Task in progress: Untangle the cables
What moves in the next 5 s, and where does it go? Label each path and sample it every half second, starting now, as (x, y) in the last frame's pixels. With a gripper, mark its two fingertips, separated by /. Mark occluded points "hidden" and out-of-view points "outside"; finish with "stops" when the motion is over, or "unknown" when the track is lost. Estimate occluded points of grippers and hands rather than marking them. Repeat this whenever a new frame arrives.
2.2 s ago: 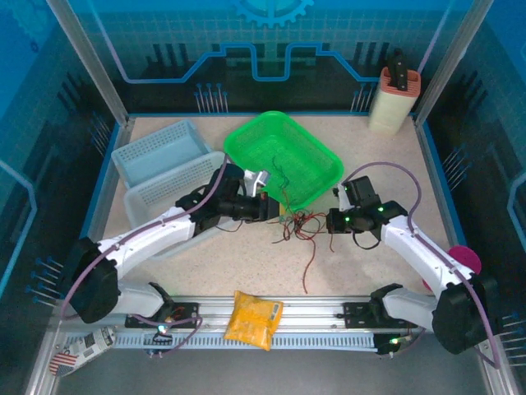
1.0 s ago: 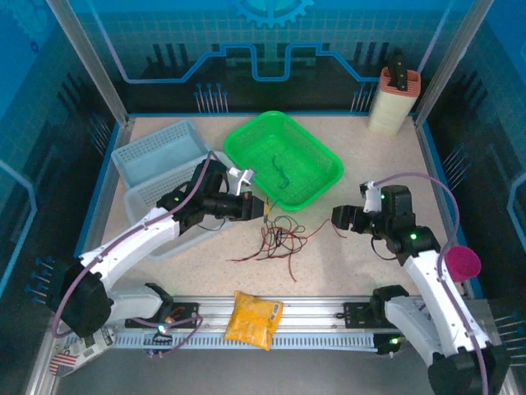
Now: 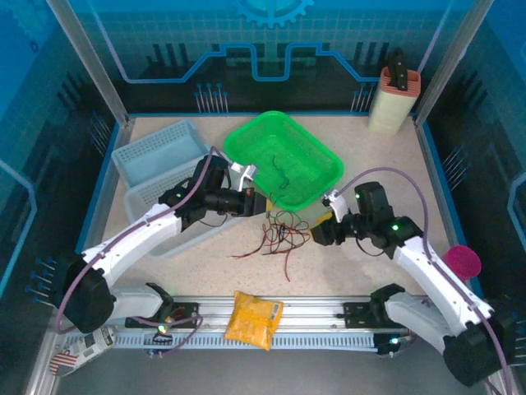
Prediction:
green cable: (284, 221) (286, 221) (286, 225) (287, 226) (282, 224) (280, 229) (281, 224) (284, 219) (288, 215) (292, 211) (290, 206)
red cable: (278, 223) (279, 223) (281, 229) (282, 232) (280, 233) (281, 235) (280, 234) (281, 232) (282, 230) stops
red cable: (292, 242) (291, 244) (292, 251) (296, 254) (307, 245) (310, 243) (298, 251) stops
black cable: (281, 240) (282, 239) (282, 245) (287, 248) (290, 250) (288, 254) (288, 256) (288, 255) (288, 253) stops
black cable: (284, 228) (285, 230) (284, 235) (286, 237) (291, 242) (292, 246) (288, 247) (287, 247) stops
robot's left gripper: (271, 207)/(271, 207) (273, 211)/(273, 211) (272, 215)/(272, 216) (271, 218)/(271, 218) (263, 226)/(263, 226) (259, 225)/(259, 226) (264, 216)/(265, 216) (268, 206)/(269, 206) (276, 207)/(277, 207) (276, 202)/(276, 202) (277, 202)/(277, 202)
robot's right gripper: (309, 230)/(317, 222) (315, 233)/(321, 218) (310, 241)/(312, 230) (312, 237)/(312, 237) (338, 215)/(338, 215) (351, 214)/(352, 213) (326, 210)/(335, 204) (302, 229)/(310, 231) (295, 231)/(304, 234) (291, 236)/(294, 236) (290, 230)/(290, 230)

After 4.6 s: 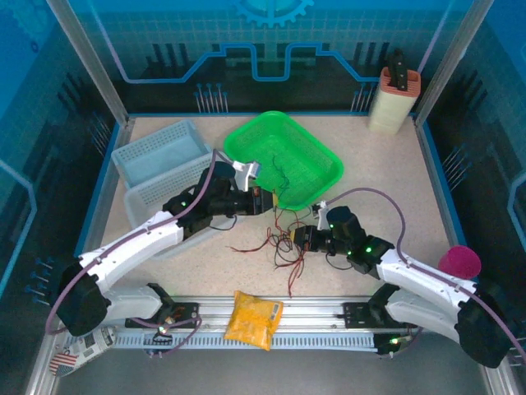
green cable: (293, 211) (289, 205) (285, 199) (282, 193) (285, 194) (285, 191) (286, 189) (286, 188) (284, 189) (275, 192) (257, 200)
red cable: (284, 227) (284, 226) (283, 224) (282, 223) (283, 223) (283, 222) (283, 221) (283, 221) (286, 221) (294, 224) (302, 229)
red cable: (266, 244) (266, 243) (266, 242) (265, 241) (265, 241) (265, 241) (265, 241) (265, 241) (268, 240) (271, 235) (266, 228)
black cable: (284, 244) (284, 244) (285, 243) (286, 243) (285, 243) (285, 243) (285, 243) (285, 243) (284, 241) (279, 237) (274, 232)
robot's left gripper: (276, 200)/(277, 200) (278, 201)/(278, 201) (273, 188)/(273, 188) (265, 191)/(266, 191) (268, 194)/(269, 194) (269, 190)/(269, 190) (267, 188)/(268, 188) (269, 190)/(269, 190) (268, 191)/(269, 191) (263, 202)/(263, 202) (242, 196)/(242, 196)
robot's right gripper: (292, 235)/(293, 235) (287, 231)/(287, 231) (302, 243)/(303, 242) (313, 235)/(326, 230) (297, 227)/(306, 220) (285, 227)/(295, 220) (284, 226)/(295, 220) (274, 222)/(285, 217) (271, 211)/(272, 211) (281, 204)/(281, 204) (308, 216)/(309, 216)

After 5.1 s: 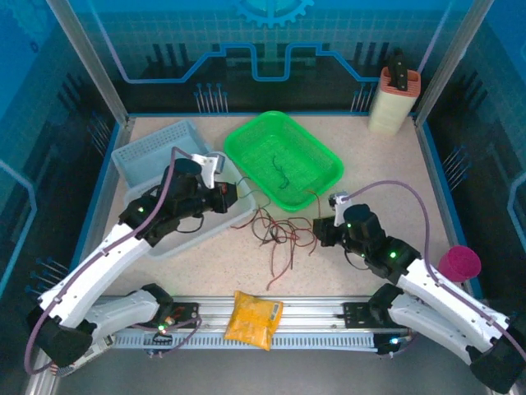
green cable: (253, 194) (256, 188) (277, 188) (281, 187) (285, 183) (289, 179) (292, 159) (292, 146) (290, 150) (282, 164) (279, 171)
red cable: (302, 225) (283, 230) (279, 229) (279, 228) (279, 231) stops
red cable: (265, 225) (261, 225) (261, 225) (264, 222) (263, 228) (263, 234) (253, 243) (246, 249) stops
black cable: (281, 239) (289, 244) stops
robot's left gripper: (237, 191)/(238, 191) (244, 184)/(245, 184) (263, 184)/(264, 184) (268, 184)/(268, 184) (269, 185)/(270, 185) (274, 182)/(274, 182) (268, 154)/(269, 154) (273, 144)/(274, 144) (278, 131)/(279, 131) (262, 152)/(286, 146) (242, 167)/(261, 172)
robot's right gripper: (313, 221)/(317, 220) (323, 223)/(340, 224) (293, 227)/(303, 222) (277, 215)/(285, 212) (283, 214)/(283, 214) (283, 227)/(283, 226) (299, 242)/(312, 235) (327, 209)/(354, 204) (330, 199)/(353, 201) (332, 195)/(353, 200) (320, 210)/(334, 208)

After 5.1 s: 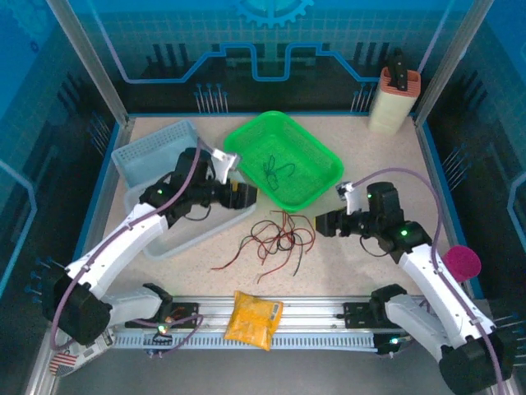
red cable: (279, 235) (279, 235) (274, 229) (276, 221) (282, 216) (284, 216) (287, 216) (288, 215) (287, 214) (288, 207) (285, 189)
red cable: (290, 244) (290, 244) (280, 244) (275, 243) (274, 242) stops
red cable: (246, 249) (246, 249) (240, 250) (236, 251) stops
black cable: (290, 246) (290, 246) (285, 246) (282, 242) (281, 239) (280, 240) (280, 240) (280, 240) (280, 240) (281, 240) (285, 240)
robot's left gripper: (242, 188)/(258, 193) (240, 230)/(253, 237) (236, 233)/(248, 241) (257, 225)/(269, 236) (280, 216)/(289, 228) (292, 223)/(293, 224) (293, 222)/(293, 223) (293, 221)/(293, 222) (293, 221)/(293, 221) (293, 216)/(293, 217) (294, 190)/(294, 190)
robot's right gripper: (314, 220)/(327, 216) (287, 241)/(300, 237) (277, 231)/(277, 231) (280, 212)/(281, 212) (285, 212)/(285, 212) (285, 212)/(286, 212) (308, 220)/(323, 218) (294, 259)/(305, 252) (277, 254)/(289, 241) (278, 239)/(279, 238) (284, 239)/(284, 239)

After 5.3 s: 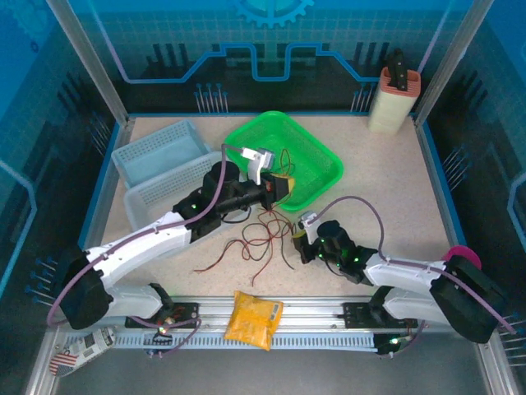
red cable: (283, 179) (248, 150) (166, 137) (161, 142) (159, 129) (175, 138) (190, 146) stops
black cable: (288, 239) (288, 239) (288, 240) (287, 241) (287, 241) (288, 241) (290, 240) (299, 230) (297, 212) (261, 190) (227, 183)
robot's left gripper: (293, 180)/(293, 181) (256, 149)/(256, 149) (171, 118)/(171, 117) (165, 120)/(165, 120) (159, 104)/(160, 104) (159, 120)/(176, 109) (149, 126)/(174, 118) (228, 181)/(242, 187) (243, 190)/(255, 200) (192, 189)/(210, 188) (173, 206)/(192, 195)
robot's right gripper: (294, 237)/(294, 237) (296, 239)/(297, 239) (296, 241)/(296, 241) (296, 240)/(296, 240) (297, 241)/(298, 241) (298, 241)/(298, 241) (298, 239)/(298, 239) (304, 231)/(305, 230) (308, 215)/(308, 215) (259, 185)/(259, 185) (220, 183)/(220, 183)

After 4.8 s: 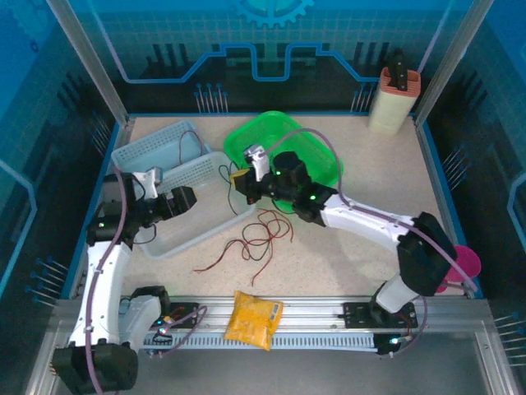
red cable: (271, 239) (271, 239) (271, 239) (271, 239) (271, 239) (271, 239) (271, 239) (271, 239) (276, 235) (281, 230) (284, 231)
black cable: (229, 180) (223, 187) (218, 193) (213, 198) hidden hidden hidden hidden hidden hidden hidden
robot's left gripper: (176, 203)/(195, 195) (171, 206)/(190, 194) (174, 200)/(193, 192) (224, 214)/(237, 225) (238, 224)/(247, 241) (233, 234)/(242, 251) (230, 234)/(240, 250) (230, 234)/(241, 251) (236, 228)/(246, 244) (247, 212)/(257, 232) (260, 203)/(265, 220)
robot's right gripper: (232, 178)/(232, 178) (214, 197)/(224, 189) (225, 181)/(246, 163) (291, 180)/(312, 169) (295, 239)/(308, 238) (272, 246)/(283, 247) (269, 245)/(278, 246) (268, 247)/(274, 248) (273, 248)/(273, 248) (289, 231)/(289, 231) (292, 232)/(292, 232)

